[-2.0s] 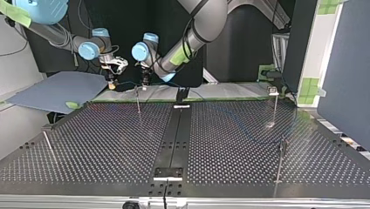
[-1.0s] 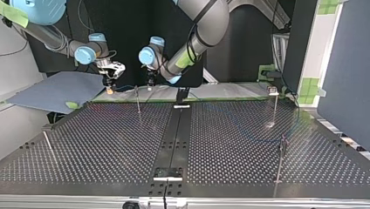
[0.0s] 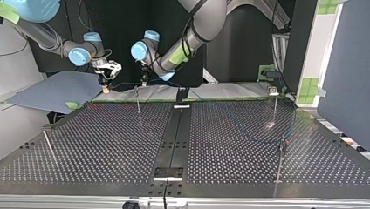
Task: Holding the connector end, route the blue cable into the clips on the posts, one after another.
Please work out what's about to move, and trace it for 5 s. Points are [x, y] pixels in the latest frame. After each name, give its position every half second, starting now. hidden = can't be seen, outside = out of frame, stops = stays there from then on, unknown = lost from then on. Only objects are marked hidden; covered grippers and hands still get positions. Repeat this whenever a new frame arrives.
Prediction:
blue cable: [227, 110] [228, 111] [227, 114] [228, 114] [227, 114] [225, 117] [223, 117] [226, 115] [228, 112] [228, 109] [230, 107]
robot's left gripper: [144, 85] [146, 89] [152, 95] [147, 92] [152, 97] [157, 98] [160, 100] [156, 97] [151, 90] [139, 82] [137, 83]
robot's right gripper: [108, 88] [109, 91] [108, 94] [111, 93] [110, 97] [106, 100] [107, 100] [107, 99] [107, 100] [107, 97] [109, 94]

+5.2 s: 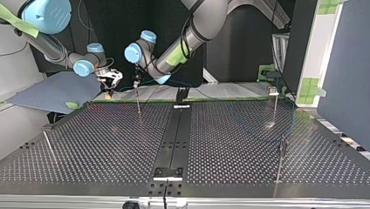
blue cable: [230, 107] [230, 107] [230, 107] [230, 107] [231, 107] [233, 107] [234, 107] [236, 106] stops
robot's left gripper: [137, 83] [138, 84] [139, 85] [139, 85] [138, 82] [138, 85] [145, 78] [150, 73] [152, 73] [154, 74] [153, 76]
robot's right gripper: [110, 94] [110, 94] [110, 94] [110, 94] [112, 91] [111, 89] [112, 87] [116, 83] [120, 80] [123, 77] [126, 73]

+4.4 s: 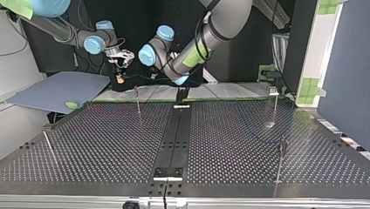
robot's left gripper: [153, 74] [154, 76] [150, 81] [152, 80] [158, 73] [156, 71] [151, 75] [152, 76] [155, 78] [160, 74] [161, 75]

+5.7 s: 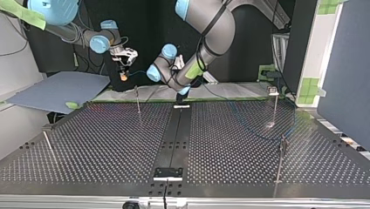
robot's left gripper: [161, 74] [161, 74] [146, 75] [140, 74] [139, 80] [140, 84] [141, 89] [144, 91] [147, 93] [148, 94] [149, 99]
robot's right gripper: [126, 75] [123, 76] [122, 76] [118, 82] [121, 83] [120, 83] [118, 86] [117, 87] [116, 88] [115, 90] [114, 93]

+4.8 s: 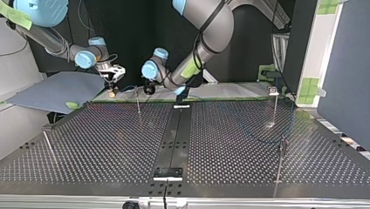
robot's left gripper: [147, 96] [151, 101] [150, 102] [151, 103] [151, 103] [151, 100] [148, 92] [145, 90] [137, 91] [137, 76] [147, 75]
robot's right gripper: [114, 92] [112, 96] [112, 97] [111, 101] [112, 102] [112, 102] [112, 101] stops

